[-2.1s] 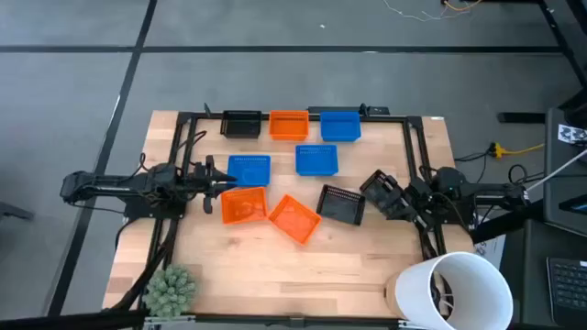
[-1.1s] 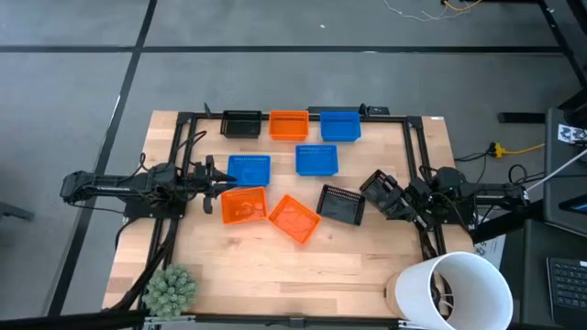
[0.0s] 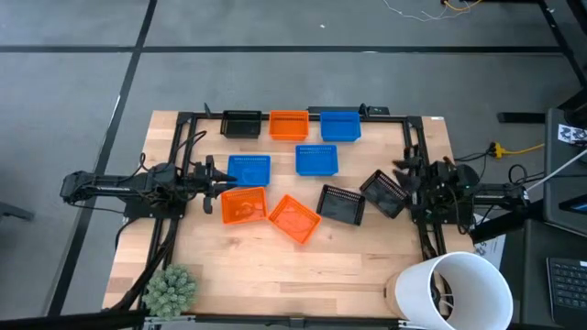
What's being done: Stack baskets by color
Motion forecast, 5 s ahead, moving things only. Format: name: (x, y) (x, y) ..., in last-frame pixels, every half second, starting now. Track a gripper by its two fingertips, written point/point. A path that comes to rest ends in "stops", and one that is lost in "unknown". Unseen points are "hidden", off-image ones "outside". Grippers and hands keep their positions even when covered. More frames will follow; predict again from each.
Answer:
blue plastic basket: (316, 159) (316, 159) (316, 159) (316, 159) (316, 159) (316, 159) (316, 159) (316, 159) (316, 159) (316, 162) (306, 149)
robot's left gripper: (238, 180)/(238, 184) (238, 180)/(238, 184) (232, 169)/(232, 174) (221, 145)/(222, 148) (230, 136)/(233, 140) (239, 141)/(241, 145) stops
robot's right gripper: (393, 169)/(393, 161) (413, 146)/(412, 140) (415, 130)/(413, 124) (377, 149)/(382, 146) (345, 134)/(351, 131) (316, 148)/(319, 143) (307, 151)/(309, 146) (307, 150)/(308, 143) (314, 150)/(315, 142) (317, 156)/(318, 148) (309, 149)/(309, 149)

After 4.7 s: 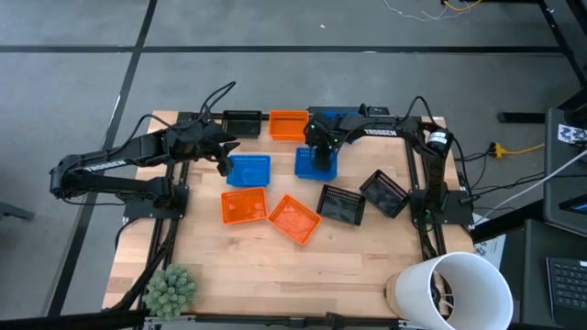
blue plastic basket: (316, 163) (299, 140) (315, 114) (328, 100) (333, 107) (334, 113) (336, 119) (336, 125) (332, 129) stops
robot's right gripper: (316, 155)/(317, 152) (304, 125)/(304, 125) (325, 72)/(325, 72) (339, 91)/(340, 91) (344, 100)/(344, 100) (346, 106)/(346, 106) (346, 112)/(346, 112) (341, 115)/(341, 115) (334, 118)/(335, 114) (331, 120)/(332, 115) (336, 114)/(339, 109)

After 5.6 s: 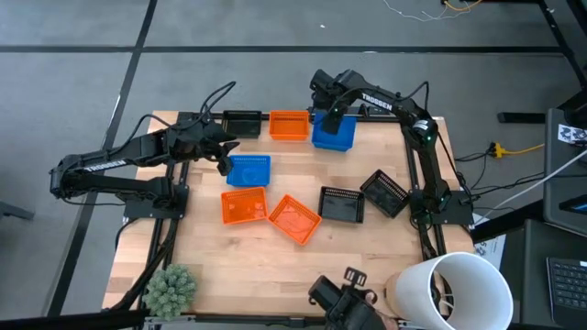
blue plastic basket: (334, 131) (333, 133) (332, 136) (328, 139) (329, 140) (329, 141) (328, 144) (328, 149) stops
blue plastic basket: (334, 134) (333, 136) (332, 138) (328, 141) (329, 141) (329, 143) (328, 146) (328, 150) stops
robot's left gripper: (237, 137)/(240, 141) (237, 137)/(240, 141) (238, 137)/(240, 142) (238, 137)/(240, 142) (238, 137)/(240, 142) (238, 137)/(240, 142) (238, 137)/(240, 142) (238, 137)/(240, 142) (238, 137)/(240, 142) (232, 146)/(235, 149) (231, 165)/(235, 167)
robot's right gripper: (334, 120)/(336, 115) (337, 121)/(337, 121) (334, 123)/(334, 123) (330, 128)/(332, 125) (332, 129)/(334, 125) (334, 128)/(335, 128) (332, 131)/(332, 131) (333, 138)/(334, 137) (313, 135)/(314, 133) (277, 142)/(278, 139) (309, 126)/(311, 124)

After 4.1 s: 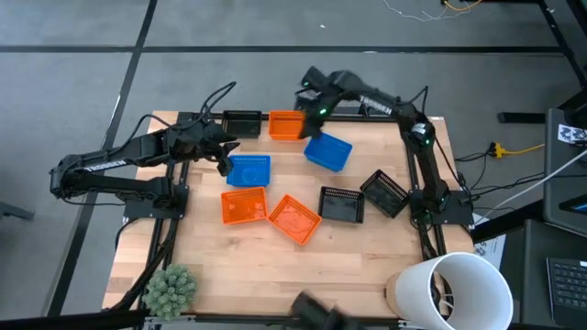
blue plastic basket: (249, 171) (249, 171) (249, 171) (253, 171) (274, 172) (294, 172) stops
robot's left gripper: (238, 137)/(240, 142) (224, 157)/(228, 159) (231, 166)/(235, 168) (217, 167)/(221, 168) (263, 166)/(265, 167) (246, 160)/(249, 161) (227, 150)/(229, 152) stops
robot's right gripper: (299, 139)/(299, 137) (285, 137)/(285, 134) (313, 127)/(314, 124) (317, 129)/(318, 126) (322, 132)/(323, 129) (314, 134)/(315, 131) (286, 153)/(286, 150) (290, 161)/(290, 158) (279, 160)/(280, 157) (282, 159)/(285, 152) (286, 160)/(289, 152)

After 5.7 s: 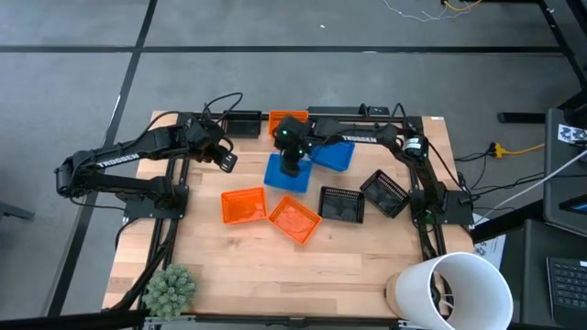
blue plastic basket: (331, 152) (330, 153) (329, 153) (326, 153) (323, 154) (320, 154) (321, 153) (321, 153) (325, 146) (330, 134) (333, 129)
blue plastic basket: (331, 153) (330, 154) (329, 154) (326, 154) (323, 155) (320, 155) (321, 154) (321, 154) (325, 147) (330, 135) (333, 130)
blue plastic basket: (288, 173) (308, 162) (328, 150) (326, 151) (323, 152) (320, 152) (321, 152) (321, 151) (325, 145) (330, 133) (332, 128)
robot's right gripper: (283, 159)/(283, 158) (313, 121)/(313, 121) (324, 137)/(324, 137) (318, 132)/(318, 132) (315, 136)/(315, 136) (317, 142)/(319, 138) (316, 146)/(318, 141) (301, 174)/(302, 169) (317, 171)/(319, 166) (330, 158)/(333, 153) (340, 150)/(343, 145)

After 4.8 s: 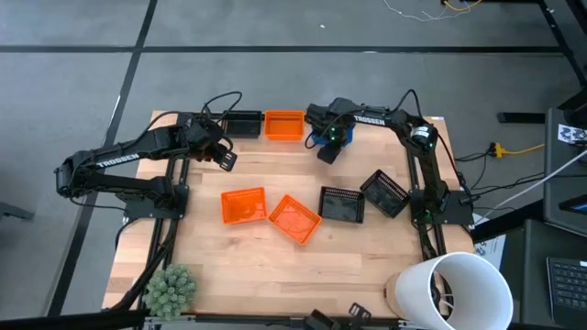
black plastic basket: (341, 204) (341, 204) (341, 204) (336, 206) (330, 208) (322, 203) (309, 193) (290, 183) stops
black plastic basket: (385, 193) (385, 193) (385, 193) (365, 186) (318, 170) (292, 161) (288, 157) (276, 151) stops
robot's left gripper: (227, 148)/(229, 150) (235, 146)/(237, 148) (249, 148)/(251, 150) (247, 145)/(249, 147) (248, 147)/(250, 149) (248, 148)/(250, 150) (248, 148)/(250, 150) (249, 148)/(250, 150) (249, 149)/(251, 151) (254, 147)/(256, 149) (269, 143)/(269, 146)
robot's right gripper: (335, 154)/(338, 149) (356, 159)/(359, 154) (377, 176)/(382, 172) (368, 191)/(373, 187) (315, 171)/(318, 167) (363, 199)/(367, 194) (359, 227)/(362, 222) (319, 201)/(322, 196) (353, 181)/(357, 175) (357, 167)/(361, 162) (351, 164)/(354, 160)

